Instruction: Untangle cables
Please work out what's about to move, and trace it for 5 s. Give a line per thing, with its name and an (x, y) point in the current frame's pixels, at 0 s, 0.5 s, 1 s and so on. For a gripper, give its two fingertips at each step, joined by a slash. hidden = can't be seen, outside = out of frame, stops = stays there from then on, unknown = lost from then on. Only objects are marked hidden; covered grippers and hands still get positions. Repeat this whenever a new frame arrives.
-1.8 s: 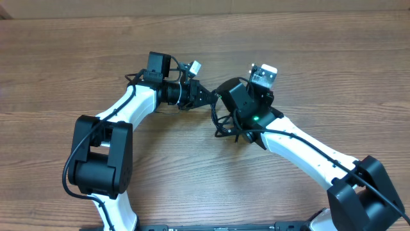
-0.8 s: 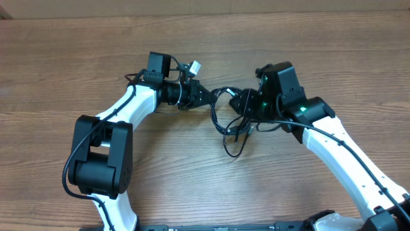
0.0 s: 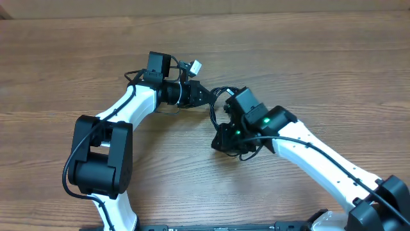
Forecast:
coiled black cable bundle: (230, 114) (231, 113) (233, 111) (234, 110) (234, 111) (234, 111) (234, 112) (233, 112) (221, 109) (198, 101) (192, 94)
robot's left gripper: (216, 98)/(216, 98) (216, 98)/(216, 98) (218, 98)/(219, 98) (219, 97)/(219, 97) (220, 97)/(220, 97) (222, 99)/(222, 99) (222, 99)/(222, 99) (222, 99)/(222, 99) (216, 96)/(216, 96) (178, 89)/(179, 89) (176, 83)/(176, 83)
robot's right gripper: (214, 146)/(223, 147) (217, 151)/(227, 150) (223, 152)/(233, 150) (229, 150)/(229, 150) (222, 119)/(222, 119) (234, 107)/(234, 107) (229, 110)/(231, 111) (228, 119)/(247, 121) (233, 134)/(252, 134) (225, 124)/(234, 127) (222, 115)/(228, 120)

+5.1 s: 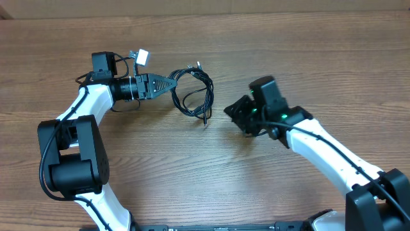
coiled black cable bundle: (193, 93) (197, 94) (197, 94) (197, 94) (197, 94) (197, 96) (200, 98) (204, 99) stops
robot's left gripper: (176, 83)/(176, 83) (180, 83)/(180, 83) (181, 84)/(181, 84) (181, 84)/(181, 84) (181, 84)/(181, 84) (181, 84)/(181, 84) (183, 84)/(183, 84) (191, 87)/(191, 87) stops
robot's right gripper: (228, 111)/(234, 118) (224, 107)/(231, 117) (213, 107)/(220, 115) (211, 113)/(217, 120) (208, 117)/(211, 120) (211, 129)/(211, 129) (208, 113)/(208, 113) (206, 117)/(206, 117) (204, 107)/(204, 107) (212, 94)/(220, 101) (232, 108)/(240, 114)

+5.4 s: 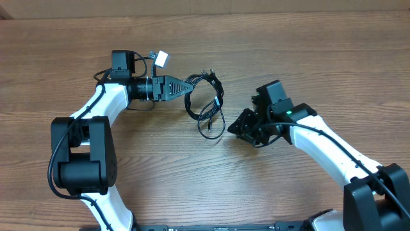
robot's left gripper: (193, 87)/(193, 87) (193, 87)/(193, 87) (193, 87)/(193, 87) (193, 87)/(193, 87) (193, 87)/(193, 87) (193, 87)/(193, 87) (193, 87)/(193, 87) (201, 90)/(201, 90) stops
robot's right gripper: (230, 131)/(237, 135) (225, 130)/(230, 133) (224, 131)/(230, 134) (220, 130)/(226, 133) (219, 125)/(226, 128) (220, 133)/(220, 133) (215, 129)/(215, 129) (214, 129)/(214, 129) (211, 104)/(211, 104) (212, 88)/(215, 91) (231, 116)/(238, 121)

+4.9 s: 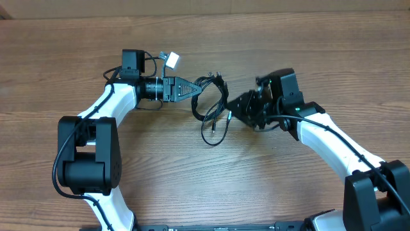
coiled black cable bundle: (211, 103) (211, 103) (212, 100) (216, 97) (221, 99) stops
robot's left gripper: (201, 89)/(201, 89) (201, 88)/(201, 88) (201, 85)/(201, 85) (206, 84)/(206, 84) (211, 86)/(211, 86) stops
robot's right gripper: (227, 109)/(232, 114) (232, 97)/(245, 104) (228, 90)/(242, 94) (252, 96)/(261, 104) (238, 126)/(240, 127) (223, 125)/(223, 125) (230, 107)/(230, 107) (244, 110)/(244, 111) (233, 114)/(233, 114) (239, 107)/(242, 111) (244, 95)/(245, 106)

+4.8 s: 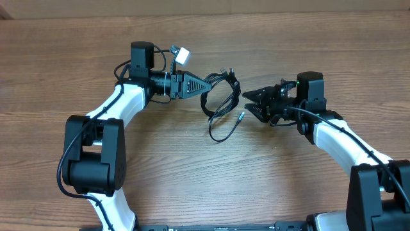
coiled black cable bundle: (222, 99) (222, 99) (222, 98) (221, 99) (217, 102) (213, 108) (215, 104) (217, 106) (218, 108) (225, 103) (231, 98)
robot's left gripper: (211, 87)/(211, 87) (212, 87)/(212, 87) (213, 88)/(213, 88) (213, 88)/(213, 88) (213, 88)/(213, 88) (210, 89)/(210, 89) (213, 86)/(213, 86) (213, 88)/(213, 88) (217, 91)/(217, 91) (222, 93)/(222, 94) (222, 93)/(222, 93)
robot's right gripper: (244, 96)/(246, 105) (241, 96)/(240, 107) (240, 90)/(238, 99) (237, 89)/(235, 98) (235, 97)/(234, 106) (238, 114)/(238, 114) (228, 121)/(228, 121) (223, 116)/(224, 116) (223, 113)/(223, 114) (225, 97)/(228, 101) (230, 84)/(230, 84)

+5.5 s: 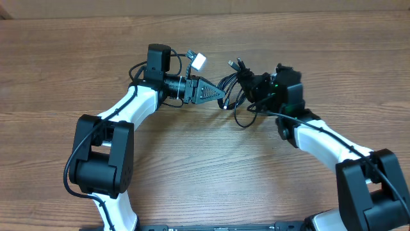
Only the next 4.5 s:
coiled black cable bundle: (237, 92) (230, 98) (225, 101) (222, 101) (223, 101) (222, 126) (227, 135) (228, 135) (233, 134) (231, 122)
robot's left gripper: (224, 94)/(224, 94) (223, 94)/(223, 94) (198, 105)/(207, 102) (196, 86)/(203, 86) (194, 98)/(202, 99) (198, 133)/(203, 132) (203, 115)/(212, 115) (210, 114)/(218, 116) (212, 121)/(212, 121) (209, 103)/(210, 103)
robot's right gripper: (240, 79)/(240, 79) (234, 79)/(240, 86) (240, 112)/(250, 123) (249, 120)/(258, 127) (243, 128)/(254, 136) (248, 137)/(261, 144) (249, 136)/(263, 144) (247, 121)/(258, 128) (247, 119)/(257, 128) (245, 115)/(254, 125)

